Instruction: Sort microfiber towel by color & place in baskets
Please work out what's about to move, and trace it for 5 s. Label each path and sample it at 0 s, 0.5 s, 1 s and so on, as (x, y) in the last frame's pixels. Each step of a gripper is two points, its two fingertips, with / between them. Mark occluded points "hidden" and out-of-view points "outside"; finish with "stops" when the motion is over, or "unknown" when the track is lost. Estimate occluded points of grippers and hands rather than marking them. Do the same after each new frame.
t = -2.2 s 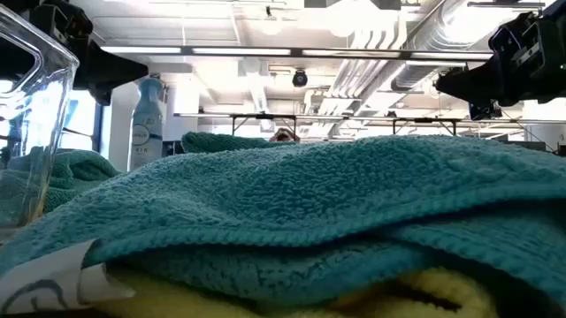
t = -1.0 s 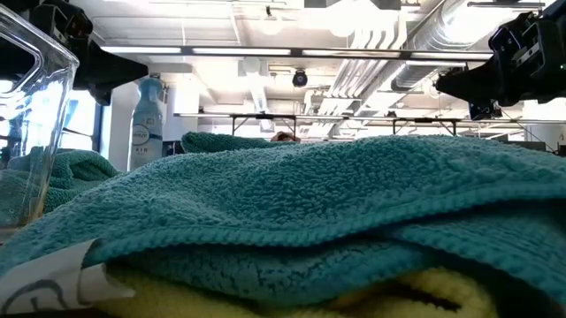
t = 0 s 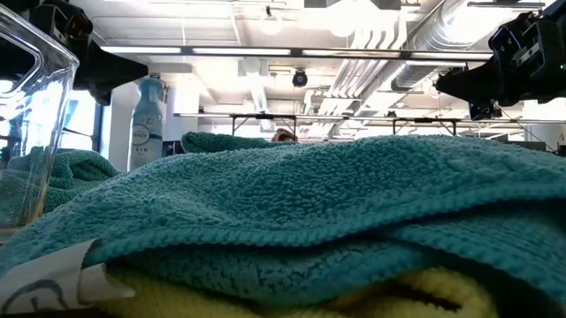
robot's right gripper: (436, 88)/(436, 88) (436, 88)/(436, 88) (434, 77)/(434, 77) (428, 35)/(428, 35) (415, 83)/(423, 83) (413, 137)/(431, 135) (416, 174)/(434, 171) (426, 148)/(427, 147) (389, 68)/(389, 68) (316, 49)/(316, 49) (283, 107)/(283, 107)

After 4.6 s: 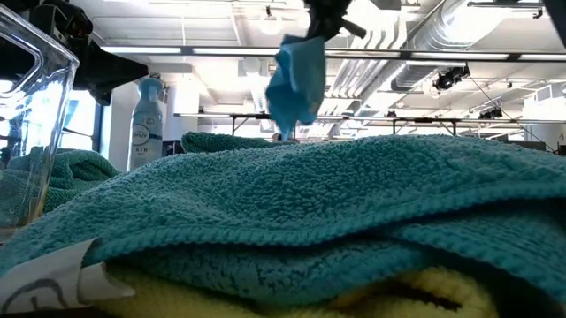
robot's left gripper: (149, 71)/(149, 71) (149, 71)/(149, 71) (149, 71)/(149, 71) (149, 71)/(149, 71) (149, 71)/(149, 71) (149, 71)/(149, 71) (149, 71)/(149, 71) (149, 71)/(149, 71) (149, 77)/(149, 77) (157, 90)/(157, 90) (131, 98)/(131, 98)
robot's right gripper: (304, 55)/(304, 55) (281, 120)/(281, 120) (276, 175)/(278, 175) (268, 182)/(277, 182) (264, 160)/(277, 161) (280, 118)/(291, 117) (321, 96)/(330, 102) (386, 92)/(392, 99) (394, 104)/(401, 112) (394, 104)/(401, 112) (397, 107)/(405, 116)

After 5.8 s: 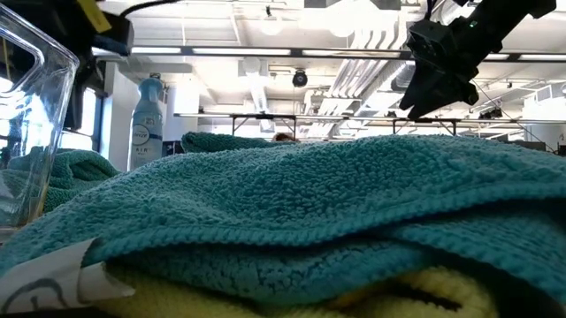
teal towel: (58, 183) (60, 181) (85, 147) (175, 79) hidden hidden hidden hidden hidden hidden hidden
robot's left gripper: (78, 133)/(71, 131) (50, 180)/(39, 182) (77, 115)/(77, 115) (189, 46)/(189, 46) (269, 86)/(269, 86) (303, 157)/(303, 157) (305, 182)/(305, 182) (303, 169)/(306, 171) (287, 116)/(289, 117) (241, 68)/(240, 65) (155, 75)/(153, 69)
robot's right gripper: (401, 110)/(409, 118) (401, 110)/(409, 118) (401, 110)/(409, 118) (401, 110)/(409, 118) (400, 109)/(408, 117) (400, 109)/(407, 117) (400, 109)/(407, 117) (399, 109)/(407, 117) (399, 109)/(407, 117) (396, 102)/(404, 111) (436, 34)/(439, 56)

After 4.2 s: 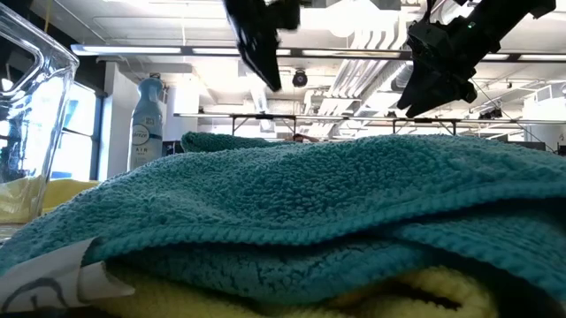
yellow towel: hidden hidden hidden hidden hidden (548, 71) (440, 51) (330, 43) (264, 52) (262, 53) (237, 60)
robot's left gripper: (277, 89)/(279, 88) (201, 65)/(200, 60) (146, 78)/(144, 72) (141, 83)/(139, 76) (145, 78)/(143, 72) (145, 79)/(143, 72) (145, 78)/(143, 72) (173, 39)/(170, 29) outside (247, 20)/(246, 3) (229, 12)/(229, 12)
robot's right gripper: (399, 109)/(407, 117) (399, 75)/(405, 89) (494, 40)/(500, 61) outside outside outside outside outside outside outside outside

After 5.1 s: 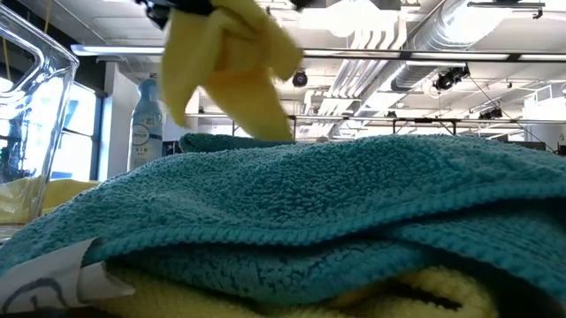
yellow towel: (230, 62) (97, 34) hidden hidden hidden hidden hidden hidden hidden hidden hidden
robot's left gripper: (212, 10)/(212, 10) outside outside outside outside outside outside outside outside outside outside
robot's right gripper: (298, 5)/(303, 12) (389, 70)/(394, 69) (400, 127)/(406, 131) (390, 124)/(397, 130) (371, 105)/(377, 113) (378, 94)/(382, 104) stops

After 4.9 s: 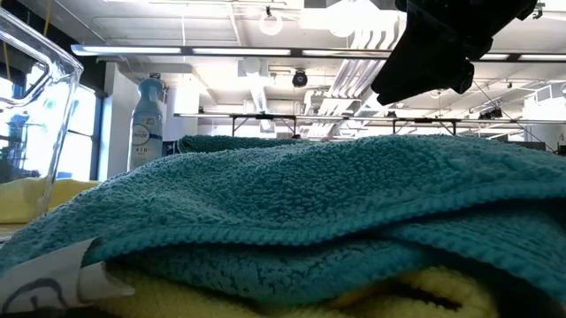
teal towel: (243, 155) (243, 155) (243, 155) (243, 155) (243, 155) (243, 155) (243, 155) (243, 155) (249, 132) (256, 104) (263, 75)
robot's left gripper: outside outside outside outside outside (80, 93)/(70, 87) (126, 74)/(118, 68) (146, 89)/(140, 85) stops
robot's right gripper: (375, 92)/(380, 102) (375, 92)/(380, 102) (374, 91)/(380, 102) (374, 90)/(379, 101) (368, 94)/(374, 104) (336, 97)/(344, 106) (283, 81)/(290, 92) (269, 140)/(277, 144) (271, 189)/(278, 189) (266, 121)/(266, 122) (269, 51)/(269, 51)

